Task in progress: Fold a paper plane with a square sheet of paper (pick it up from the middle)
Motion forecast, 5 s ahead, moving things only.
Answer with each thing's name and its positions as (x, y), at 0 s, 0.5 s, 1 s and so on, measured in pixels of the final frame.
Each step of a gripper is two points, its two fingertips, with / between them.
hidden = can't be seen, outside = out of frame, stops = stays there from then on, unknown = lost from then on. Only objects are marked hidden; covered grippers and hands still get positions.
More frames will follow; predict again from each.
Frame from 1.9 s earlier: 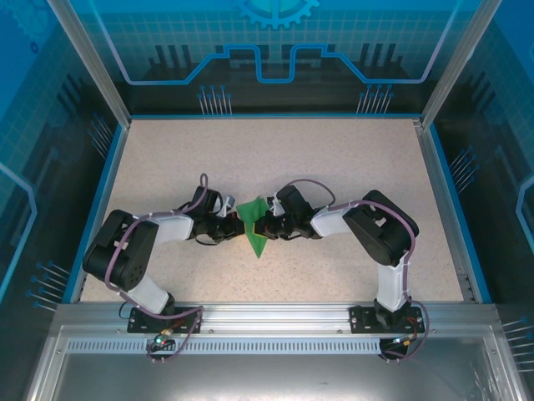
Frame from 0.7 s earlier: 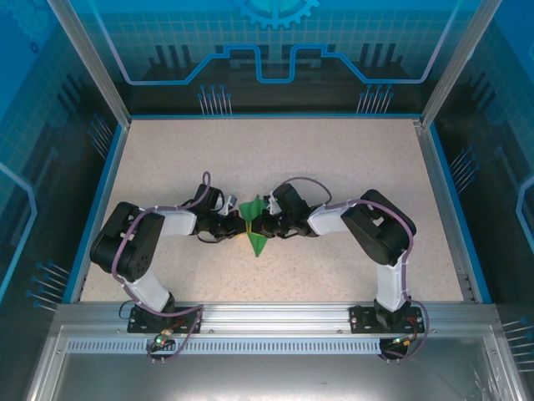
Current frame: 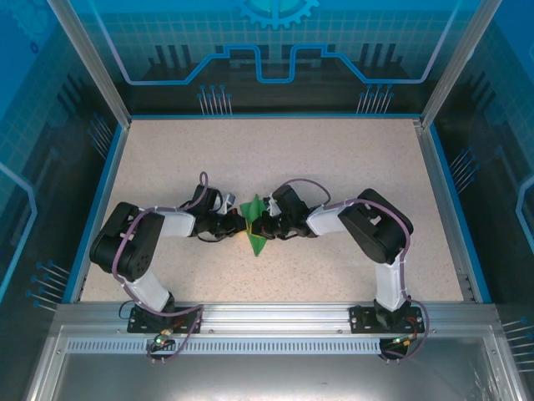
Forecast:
robot's right gripper: (251, 232)/(252, 233) (250, 233)/(251, 233) (249, 233)/(250, 233) (248, 233)/(250, 233) (247, 231)/(252, 232) (254, 236)/(258, 237) (254, 244)/(257, 244) (255, 246)/(257, 246) (253, 247)/(255, 247) stops

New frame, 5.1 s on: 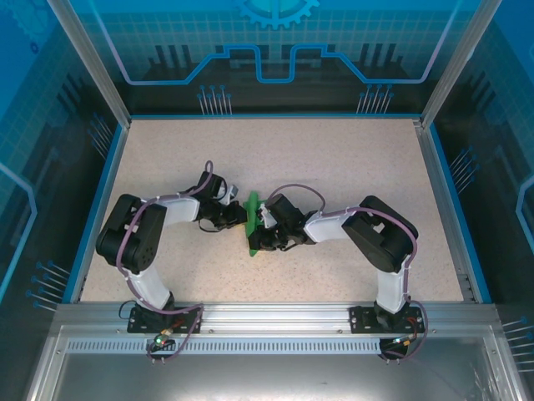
robot's left gripper: (245, 222)/(247, 221) (236, 213)/(245, 210) (245, 223)/(247, 222) (249, 230)/(249, 230) (250, 229)/(251, 229) stops

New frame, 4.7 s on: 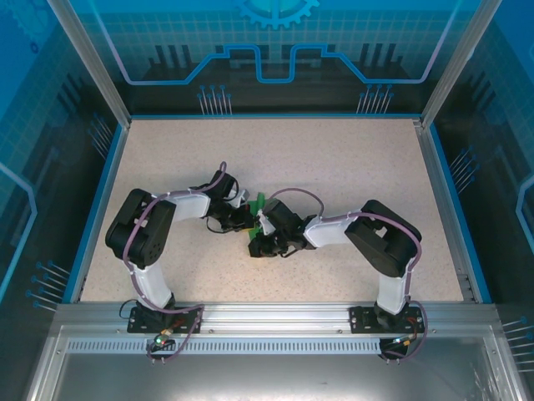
robot's left gripper: (253, 228)/(253, 228) (254, 228)/(254, 228) (254, 228)/(254, 228) (254, 228)/(254, 228) (254, 228)/(254, 228) (252, 219)/(252, 219) (253, 239)/(253, 239) (259, 242)/(259, 242) stops
robot's right gripper: (250, 254)/(252, 254) (258, 257)/(260, 257) (259, 223)/(261, 224) stops

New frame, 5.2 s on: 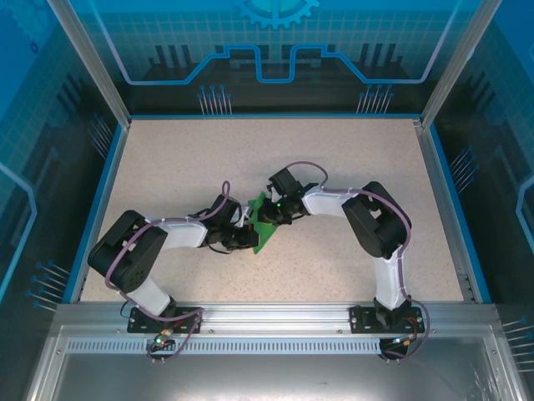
robot's left gripper: (258, 244)/(258, 244) (258, 243)/(258, 243) (258, 242)/(258, 242) (258, 242)/(258, 242) (258, 242)/(258, 242) (255, 246)/(255, 246) (255, 253)/(255, 253) (253, 258)/(253, 258) (251, 253)/(253, 253) (240, 244)/(251, 242) (244, 246)/(252, 244)
robot's right gripper: (260, 220)/(263, 221) (263, 208)/(265, 209) (263, 199)/(266, 200) (271, 185)/(274, 186) (257, 202)/(260, 203) (255, 210)/(258, 210) (257, 210)/(260, 211) (257, 210)/(260, 211) (259, 208)/(262, 209) (260, 206)/(264, 207) (266, 221)/(275, 224)

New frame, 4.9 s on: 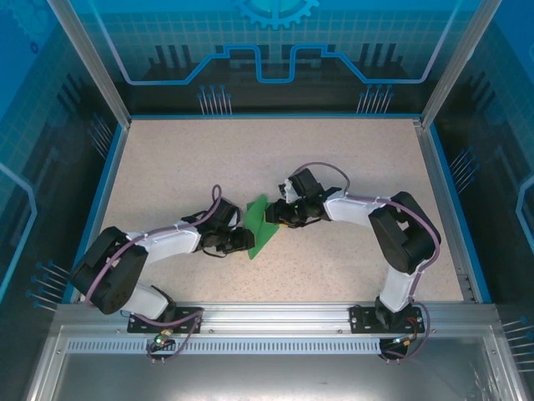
green folded paper plane: (260, 224) (260, 224) (259, 224) (258, 224) (256, 223) (257, 221) (256, 205) (255, 189) (255, 183) stops
robot's left gripper: (243, 246)/(252, 244) (248, 245)/(250, 245) (248, 244)/(248, 244) (247, 244)/(247, 244) (245, 244)/(245, 244) (240, 240)/(246, 238) (231, 230)/(245, 223) (231, 222)/(241, 209) (237, 216)/(241, 201) (243, 219)/(245, 200) (246, 209)/(246, 198)
robot's right gripper: (266, 220)/(275, 223) (268, 229)/(278, 232) (258, 219)/(268, 224) (251, 218)/(261, 223) (247, 218)/(255, 222) (249, 226)/(251, 226) (247, 209)/(247, 209) (248, 190)/(248, 190) stops

